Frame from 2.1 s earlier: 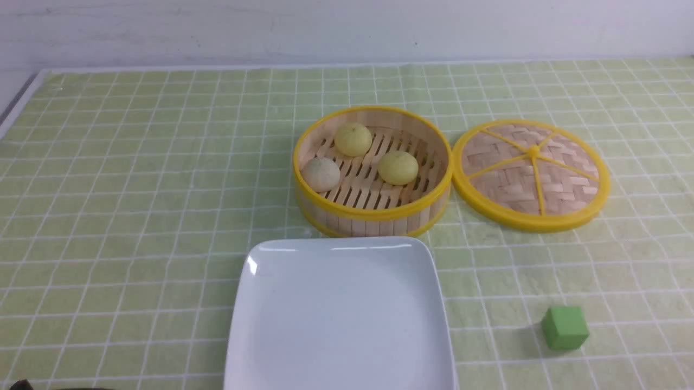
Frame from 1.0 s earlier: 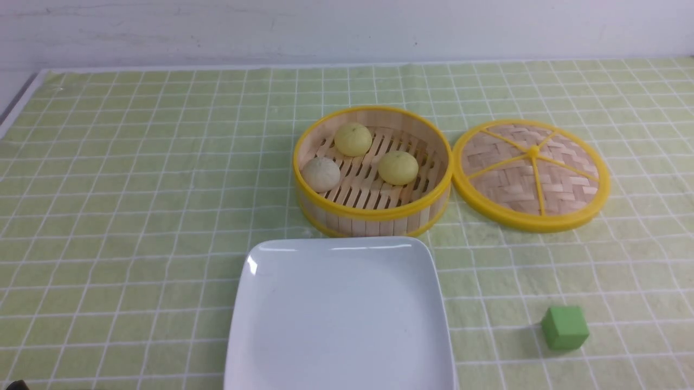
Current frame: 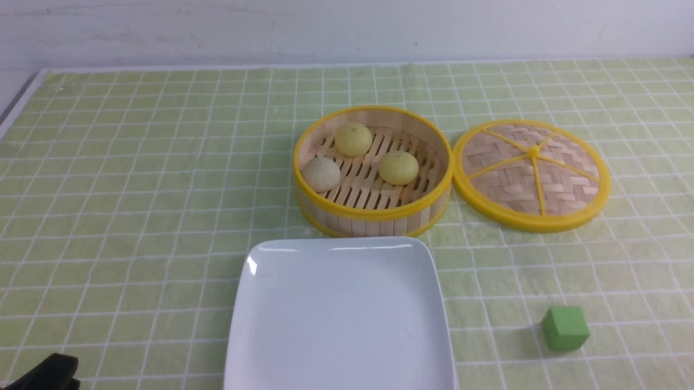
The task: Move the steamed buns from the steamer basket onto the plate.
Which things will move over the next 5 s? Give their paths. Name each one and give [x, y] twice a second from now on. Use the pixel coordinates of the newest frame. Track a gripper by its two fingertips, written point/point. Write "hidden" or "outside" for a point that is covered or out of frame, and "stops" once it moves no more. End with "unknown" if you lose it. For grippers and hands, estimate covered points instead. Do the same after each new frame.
yellow steamed bun: [398, 168] [398, 168] [398, 168] [398, 168] [408, 169] [416, 262] [413, 284] stops
white steamed bun: [321, 174] [321, 174] [321, 174] [321, 174] [321, 174] [321, 174] [321, 174] [321, 174] [321, 174] [321, 174] [306, 217]
robot's left gripper: [65, 384]/[64, 364] outside [145, 381]/[154, 378] [135, 359]/[164, 350] [133, 352]/[163, 342] [132, 352]/[162, 343] [133, 351]/[163, 342] [170, 263]/[170, 263] [303, 162]/[324, 164] [306, 162]/[334, 166] [322, 165]/[324, 166]
robot's right gripper: outside outside [529, 294]/[539, 293] [403, 157]/[438, 151] [415, 161]/[419, 160] [415, 250]/[418, 250] [428, 227]/[472, 218] [626, 297]/[626, 297] [630, 350]/[630, 350] [620, 338]/[620, 338] [612, 326]/[613, 325]

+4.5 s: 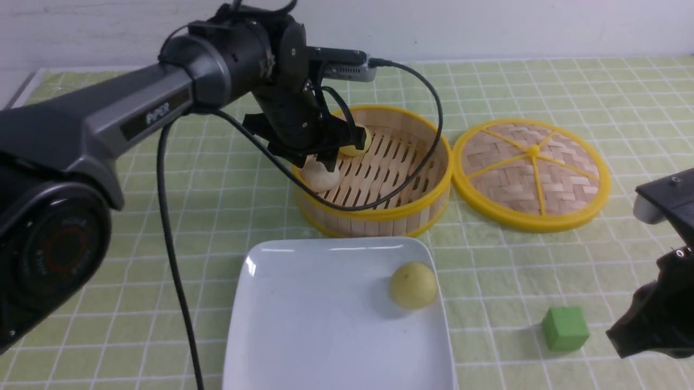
white steamed bun: [321, 174] [306, 217] [290, 260] [287, 289] [291, 295] [292, 294] [292, 294] [292, 294] hidden hidden hidden
yellow steamed bun: [352, 139] [352, 139] [352, 139] [352, 139] [352, 139] [348, 115] [342, 77] [335, 38] [299, 251] [337, 345] [345, 359]
robot's left gripper: [306, 162]/[334, 166] [322, 165]/[324, 166] [254, 169]/[256, 169] [279, 274]/[306, 274] [334, 153]/[336, 153] [337, 130]/[364, 126] [332, 140]/[347, 139] [336, 64]/[338, 64] [288, 224]/[290, 224] [342, 347]/[350, 350] [322, 301]/[362, 318]
robot's right gripper: [620, 338]/[620, 338] [612, 326]/[613, 325] [612, 328]/[614, 327] [611, 328]/[615, 326] [605, 331]/[610, 329] [602, 328]/[609, 325] [601, 328]/[609, 325] [605, 338]/[615, 334] [605, 340]/[616, 335] [626, 349]/[631, 347] outside

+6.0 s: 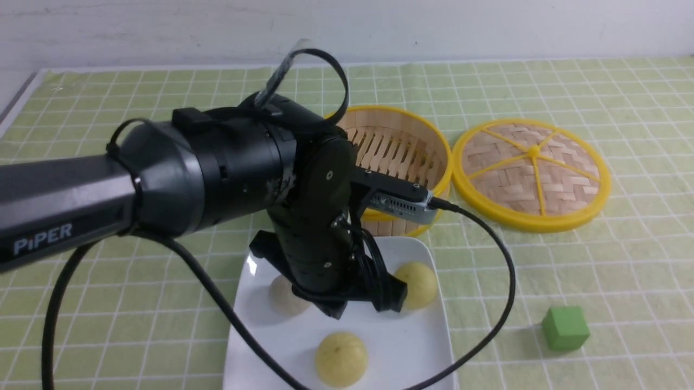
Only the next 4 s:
robot's left gripper: [337, 309]/[338, 309] [323, 272]/[323, 272] [160, 236]/[161, 236] [230, 292]/[231, 293] [189, 334]/[191, 335] [42, 381]/[47, 381] outside outside outside

